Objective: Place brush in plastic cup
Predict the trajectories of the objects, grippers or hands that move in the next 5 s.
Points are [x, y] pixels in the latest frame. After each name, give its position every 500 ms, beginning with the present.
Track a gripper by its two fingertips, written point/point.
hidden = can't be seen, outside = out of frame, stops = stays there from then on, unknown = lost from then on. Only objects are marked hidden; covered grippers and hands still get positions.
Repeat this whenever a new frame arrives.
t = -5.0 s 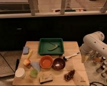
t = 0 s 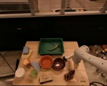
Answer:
robot's right gripper: [75, 69]/[71, 58] [75, 69]/[71, 58] [75, 68]/[71, 58] [75, 68]/[71, 58] [76, 68]/[71, 58] [76, 68]/[72, 57] [77, 67]/[72, 57] [77, 67]/[73, 56] [76, 65]/[72, 55] [75, 63]/[71, 54] [74, 62]/[70, 53]

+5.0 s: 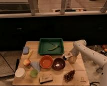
robot's right gripper: [74, 62]/[70, 53] [75, 63]/[71, 53] [75, 63]/[72, 53] [76, 63]/[72, 54] [76, 63]/[73, 54] [77, 63]/[73, 54] [77, 63]/[74, 54] [78, 63]/[75, 54] [78, 63]/[75, 54] [78, 63]/[76, 54] [79, 63]/[76, 54]

